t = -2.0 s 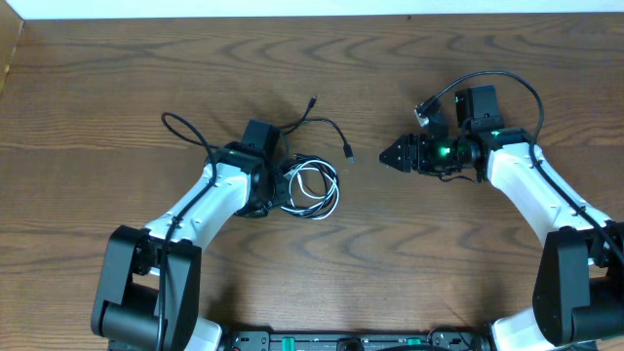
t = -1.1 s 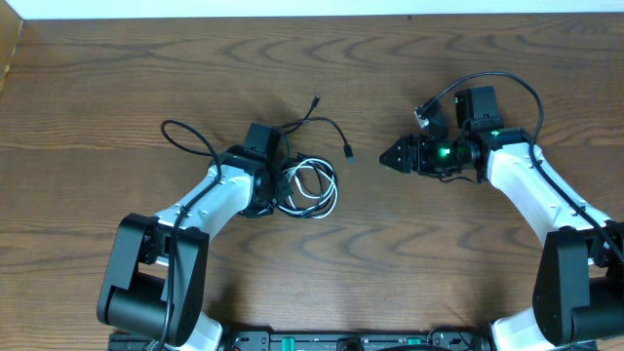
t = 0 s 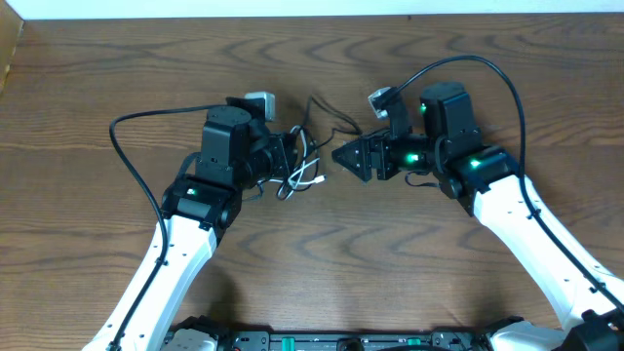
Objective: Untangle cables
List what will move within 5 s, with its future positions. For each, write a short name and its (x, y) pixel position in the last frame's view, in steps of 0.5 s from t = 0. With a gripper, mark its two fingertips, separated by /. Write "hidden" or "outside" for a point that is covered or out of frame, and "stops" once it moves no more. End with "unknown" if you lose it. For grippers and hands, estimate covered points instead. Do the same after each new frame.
white cable: (301, 166) (313, 161) (322, 144) (336, 150) (360, 163) (384, 176) (397, 181) (396, 172) (393, 174) (372, 175) (339, 169)
black cable: (310, 148) (322, 145) (332, 136) (345, 141) (368, 148) (392, 156) (405, 158) (405, 151) (408, 151) (427, 149) (456, 145)
black cable: (308, 156) (320, 154) (330, 146) (342, 150) (364, 157) (387, 164) (400, 165) (396, 157) (396, 159) (386, 162) (360, 158)
robot's left gripper: (293, 136)/(295, 136) (309, 129)/(310, 129) (324, 102)/(325, 102) (325, 109)/(326, 109) (311, 97)/(312, 97) (231, 100)/(232, 99) (282, 130)/(300, 128) (333, 137)/(363, 147) (362, 125)/(389, 129) (359, 153)/(363, 153) (283, 141)/(284, 140)
robot's right gripper: (333, 155)/(355, 145) (334, 143)/(358, 141) (340, 143)/(364, 145) (327, 130)/(344, 135) (348, 161)/(348, 161) (414, 166)/(414, 166) (419, 160)/(419, 160) (404, 144)/(404, 144) (399, 147)/(399, 147) (408, 147)/(408, 147) (495, 136)/(495, 136)

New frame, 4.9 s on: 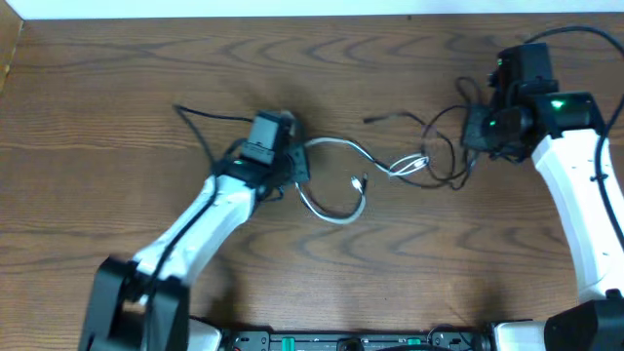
white cable: (346, 175) (311, 145) (278, 129) (255, 119) (275, 138) (282, 158) (288, 169) (297, 176) (307, 181) stops
black cable: (450, 144) (479, 150) (439, 157) (390, 164) (388, 164) (385, 162) (429, 113) (497, 44) hidden hidden hidden
black cable: (372, 164) (309, 133) (294, 124) (292, 124) (295, 138) (298, 151) (302, 159) (309, 167) (318, 174) stops
robot's left gripper: (296, 156)/(297, 156) (226, 111)/(227, 111) (216, 107)/(218, 107) (235, 87)/(237, 87) (253, 113)/(254, 112) (277, 136)/(279, 136) (300, 154)/(302, 153) (322, 164)/(323, 164) (335, 171)/(337, 171) (332, 167)/(333, 167) (331, 164)/(333, 164)
robot's right gripper: (481, 136)/(481, 136) (512, 151)/(512, 151) (448, 146)/(463, 148) (421, 143)/(451, 142) (408, 147)/(437, 151) (390, 168)/(397, 170) (424, 119)/(424, 119) outside outside outside outside

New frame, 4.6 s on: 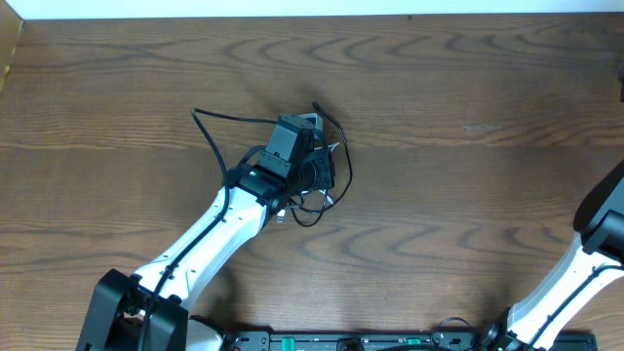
white cable: (310, 181) (310, 181) (310, 180) (310, 178) (320, 172) (329, 168) (329, 168) (340, 159) (370, 138) (400, 117) (366, 110)
black cable: (322, 175) (322, 175) (322, 175) (323, 174) (328, 171) (331, 170) (331, 170) (340, 167) (363, 162) (385, 156) (349, 166)
robot's left gripper: (331, 165)/(333, 165) (331, 164)/(333, 164) (331, 164)/(333, 164) (333, 161)/(334, 160) (331, 145)/(351, 146) (317, 163)/(341, 164) (335, 161)/(355, 166) (352, 163)/(360, 165) (364, 120)/(365, 120) (360, 65)/(362, 67) (331, 40)/(333, 41)
robot's right gripper: outside outside (595, 59)/outside (544, 39)/(595, 48) (464, 64)/(492, 74) (424, 101)/(458, 106) (422, 120)/(457, 126) (422, 118)/(457, 123) (422, 118)/(457, 123) (416, 113)/(447, 117) (406, 99)/(429, 97)

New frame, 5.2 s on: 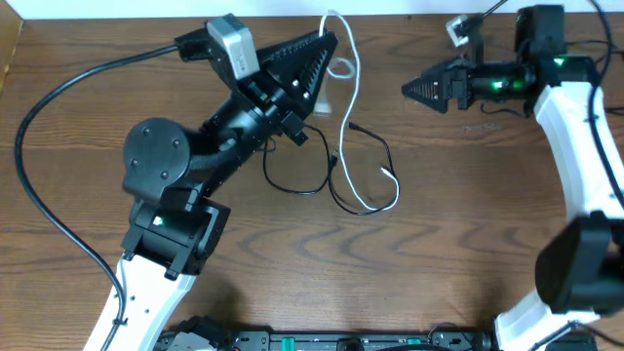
white cable: (353, 107) (329, 95) (310, 101) (308, 116) (307, 105) (309, 102) (319, 98) (318, 94) (322, 96) (355, 92) (444, 68)
robot's left gripper: (329, 32)/(330, 33) (317, 16)/(319, 18) (297, 15)/(299, 16) (306, 18)/(307, 19) (309, 16)/(310, 17) (309, 17)/(311, 18) (321, 12)/(322, 12) (320, 10)/(321, 10) (323, 12)/(324, 13) (323, 41)/(340, 40) (310, 115)/(342, 113)
robot's right gripper: (402, 88)/(419, 73) (354, 112)/(358, 76) (319, 110)/(323, 75) (314, 111)/(318, 72) (303, 117)/(305, 79) (323, 107)/(322, 70) (307, 99)/(313, 67) (303, 86)/(313, 54) (296, 73)/(297, 69) (323, 71)/(323, 71) (454, 42)/(454, 42)

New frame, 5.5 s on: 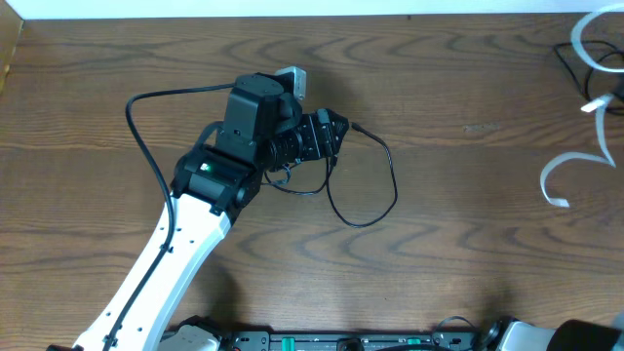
white cable: (590, 112) (616, 179) (620, 200) (621, 210) (618, 197) (613, 178) (610, 172) (605, 171) (598, 160) hidden hidden
robot's left gripper: (315, 127)/(348, 123) (315, 129)/(348, 125) (319, 131)/(352, 127) (319, 131)/(352, 127) (319, 131)/(352, 127) (318, 132)/(351, 128) (318, 131)/(351, 128) (318, 132)/(351, 128) (318, 131)/(351, 128) (318, 130)/(352, 129) (263, 124)/(297, 120)
robot's right gripper: outside outside outside outside outside outside/(619, 119) outside (621, 192)/outside (620, 225)/outside outside (501, 74)/(529, 87)

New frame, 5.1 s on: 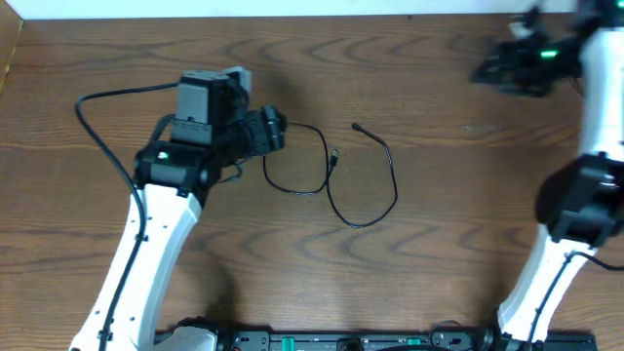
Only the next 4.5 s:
black cable: (336, 174) (336, 174) (336, 174) (338, 176) (353, 175) (404, 160) (512, 129) (584, 162) (607, 200) (611, 200)
robot's left gripper: (249, 126)/(283, 120) (209, 139)/(243, 126) (209, 140)/(242, 127) (209, 141)/(242, 128) (209, 144)/(243, 131) stops
robot's right gripper: (465, 79)/(492, 89) (345, 127)/(369, 128) (321, 169)/(339, 171) (327, 169)/(333, 170) (345, 180)/(345, 180) (397, 109)/(397, 109) (589, 59)/(589, 59) outside outside outside

